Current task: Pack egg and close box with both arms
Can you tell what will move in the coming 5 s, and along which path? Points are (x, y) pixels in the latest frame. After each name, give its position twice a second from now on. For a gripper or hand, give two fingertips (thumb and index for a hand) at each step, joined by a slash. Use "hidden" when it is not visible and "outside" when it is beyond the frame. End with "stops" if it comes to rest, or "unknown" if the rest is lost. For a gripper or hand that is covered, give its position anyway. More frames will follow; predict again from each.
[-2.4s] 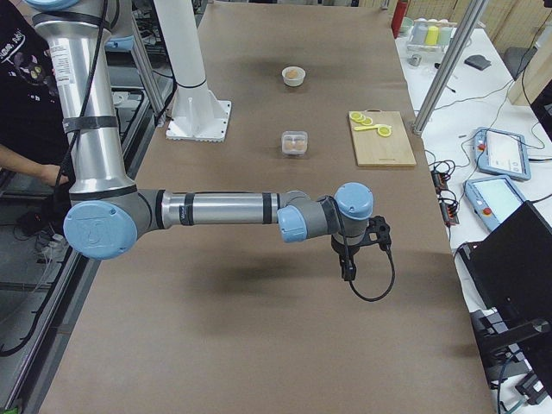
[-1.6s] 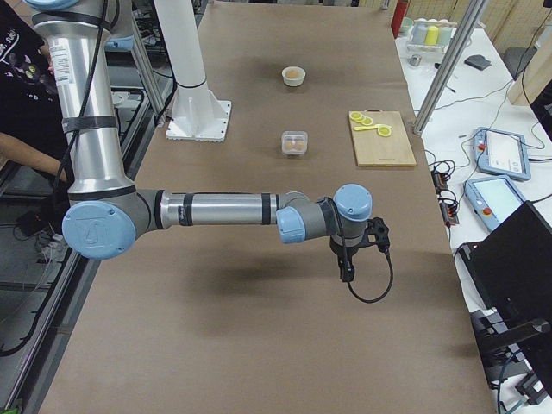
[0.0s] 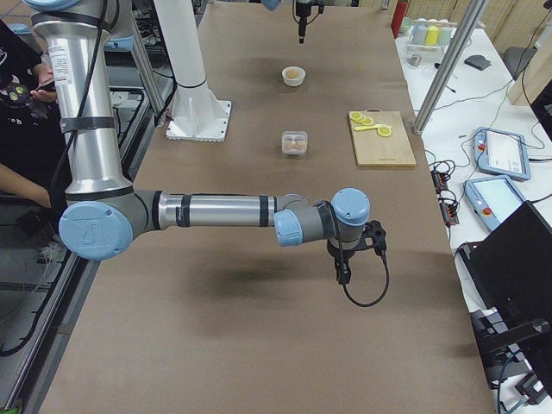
human hand on the left: (58, 202)/(59, 210) (62, 201)/(63, 209) (66, 199)/(68, 207) (66, 199)/(68, 207) (66, 199)/(68, 207) (66, 198)/(68, 206) (66, 199)/(68, 207) (67, 198)/(70, 206) (69, 196)/(71, 204) (70, 195)/(72, 203) outside
human hand on the right: (40, 84)/(31, 92) (41, 82)/(34, 90) (41, 80)/(37, 87) (41, 80)/(36, 87) (40, 80)/(36, 87) (40, 80)/(36, 87) (40, 81)/(38, 88) (43, 81)/(40, 88) (46, 80)/(43, 87) (47, 80)/(45, 87) outside
robot's left gripper: (302, 33)/(300, 40) (298, 43)/(296, 51) (298, 54)/(295, 61) (297, 58)/(295, 65) (297, 61)/(295, 67) (295, 63)/(293, 70) (293, 65)/(291, 71) stops

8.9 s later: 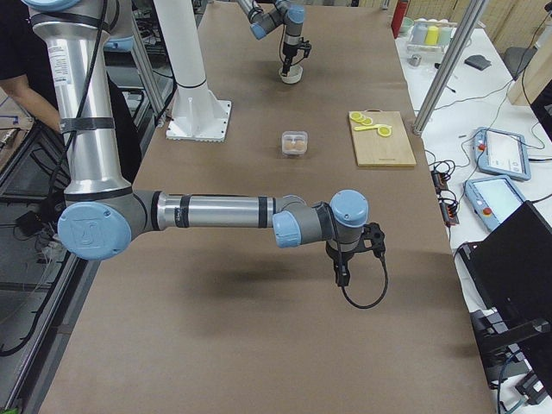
brown egg: (285, 73) (289, 73) (293, 72) (296, 72) (307, 73) (318, 74) (321, 80) (320, 91) (319, 101) (318, 112) (314, 119)
robot's left gripper: (285, 70)/(283, 76) (285, 70)/(282, 76) (288, 67)/(286, 73) (296, 66)/(294, 71) (309, 63)/(307, 68) (318, 67)/(317, 71) (325, 79)/(326, 81) (320, 92)/(321, 94) (317, 100)/(318, 102) (317, 111)/(318, 113) (314, 118)/(315, 121)

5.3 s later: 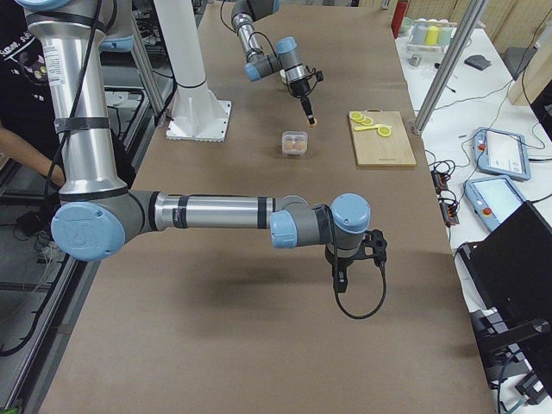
brown egg: (312, 123) (308, 125) (304, 127) (301, 129) (300, 135) (299, 138) (299, 138) hidden hidden hidden hidden
human hand on the left: (71, 182)/(73, 190) (66, 187)/(69, 196) (62, 193)/(64, 201) (59, 198)/(60, 206) stops
robot's left gripper: (311, 122)/(311, 124) (305, 125)/(305, 127) (303, 126)/(303, 129) (299, 128)/(299, 131) (298, 127)/(297, 131) (299, 123)/(298, 126) (307, 99)/(307, 101) (320, 62)/(320, 64) (329, 32)/(327, 35) (325, 21)/(322, 24) (322, 15)/(319, 19)
robot's right gripper: (335, 258)/(337, 287) (335, 257)/(338, 287) (335, 257)/(338, 287) (335, 257)/(338, 286) (336, 256)/(338, 286) (337, 251)/(340, 280) (335, 229)/(339, 257) (322, 205)/(328, 226) (306, 187)/(312, 196) (300, 170)/(308, 178) (298, 156)/(306, 164)

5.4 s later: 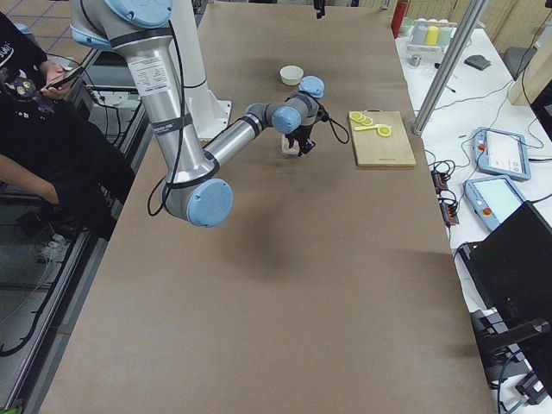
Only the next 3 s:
robot's left gripper: (322, 13)/(319, 16) (323, 11)/(319, 14) (323, 11)/(319, 14) (325, 8)/(322, 12) (324, 8)/(321, 12) outside/(320, 5) outside/(320, 4)
robot's right gripper: (291, 150)/(300, 157) (287, 139)/(296, 146) (292, 129)/(304, 141) (311, 142)/(324, 159) (327, 158)/(336, 178) (340, 178)/(349, 197) (345, 202)/(353, 224)

